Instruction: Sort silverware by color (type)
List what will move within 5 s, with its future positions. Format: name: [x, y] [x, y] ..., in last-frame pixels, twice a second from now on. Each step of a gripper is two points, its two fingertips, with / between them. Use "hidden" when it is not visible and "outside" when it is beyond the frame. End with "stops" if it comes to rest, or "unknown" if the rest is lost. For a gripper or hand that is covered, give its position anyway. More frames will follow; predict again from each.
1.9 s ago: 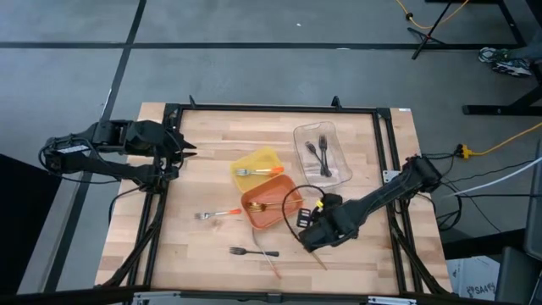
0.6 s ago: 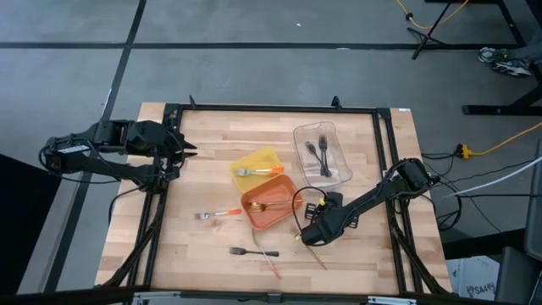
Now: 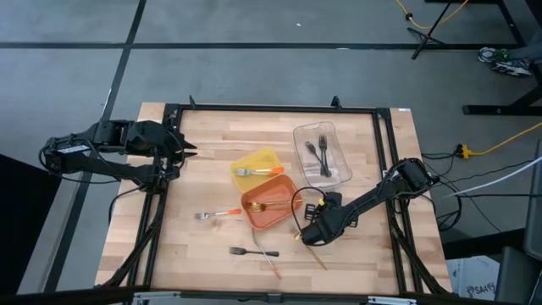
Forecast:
gold fork: hidden hidden hidden hidden hidden hidden hidden [310, 171] [299, 164] hidden hidden
robot's right gripper: [327, 210]/[331, 211] [329, 211]/[330, 211] [331, 212]/[331, 212] [327, 212]/[327, 212] [313, 205]/[313, 204] [303, 197]/[303, 197] [301, 189]/[301, 189] [305, 167]/[305, 167] [288, 164]/[288, 164] [269, 183]/[269, 183] [269, 189]/[269, 189]

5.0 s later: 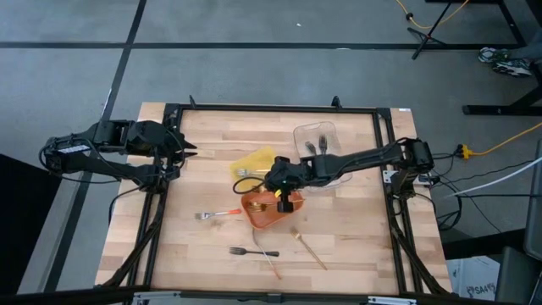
robot's left gripper: [197, 148]/[198, 153] [197, 148]/[198, 153] [197, 148]/[198, 153] [197, 148]/[197, 153] [197, 149]/[197, 153] [197, 149]/[197, 153] [197, 149]/[198, 153] [198, 157]/[198, 161] [200, 157]/[200, 161] [208, 168]/[208, 173] [214, 183]/[214, 187]
robot's right gripper: [269, 189]/[269, 189] [269, 191]/[269, 191] [266, 196]/[266, 196] [266, 198]/[266, 198] [266, 199]/[266, 196] [266, 200]/[265, 195] [263, 200]/[263, 194] [249, 191]/[249, 185] [243, 182]/[243, 174] [274, 183]/[274, 176] [295, 186]/[294, 179]

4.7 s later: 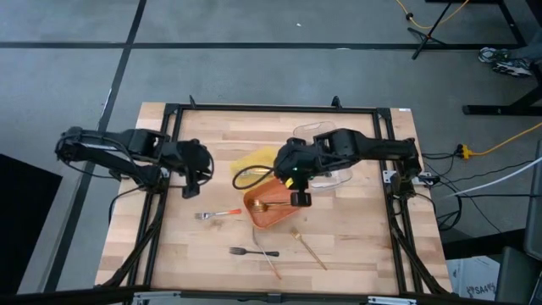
robot's left gripper: [211, 174]/[211, 178] [215, 191]/[215, 195] [217, 205]/[217, 209] [223, 210]/[222, 215] [220, 211]/[220, 215] [217, 211]/[217, 215] [217, 211]/[217, 214] [217, 214]/[217, 214] [215, 224]/[215, 224] [229, 237]/[229, 237] [256, 220]/[256, 220]
robot's right gripper: [283, 182]/[282, 175] [297, 188]/[296, 181] [306, 191]/[304, 184] [329, 187]/[329, 179] [344, 191]/[344, 184] [341, 197]/[342, 190] [325, 210]/[325, 204] stops

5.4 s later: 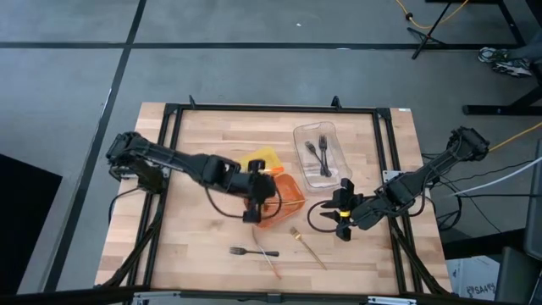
robot's left gripper: [271, 196]/[271, 196] [269, 171]/[269, 171] [261, 164]/[261, 165] [258, 165]/[258, 165] [257, 166]/[257, 167] [257, 165]/[257, 168] [258, 164]/[258, 167] [263, 162]/[263, 165] [276, 163]/[277, 167] [288, 180]/[288, 184] [283, 214]/[281, 218]

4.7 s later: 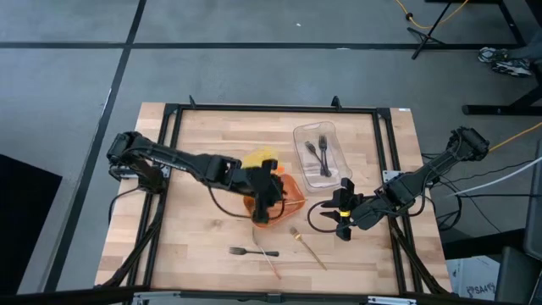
robot's left gripper: [287, 194]/[286, 198] [279, 223]/[278, 227] [272, 241]/[271, 246] [275, 250]/[273, 254] [274, 253]/[272, 257] [269, 247]/[267, 250] [261, 244]/[259, 247] stops

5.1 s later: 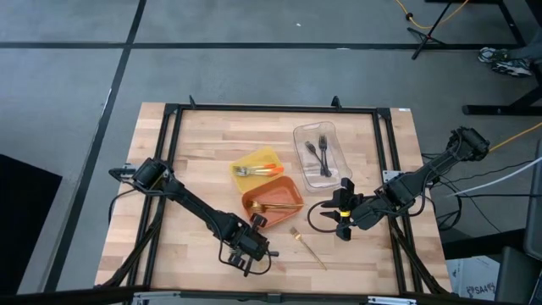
silver fork with orange handle: [265, 251] [275, 254] [289, 236] hidden hidden hidden [266, 163] [263, 163] [259, 166] stops
robot's left gripper: [258, 244]/[258, 244] [268, 250]/[268, 250] [282, 241]/[282, 241] [276, 209]/[276, 209] [267, 171]/[267, 171] [262, 167]/[262, 167] [263, 162]/[263, 163] [261, 163]/[261, 163] [253, 166]/[253, 166] stops

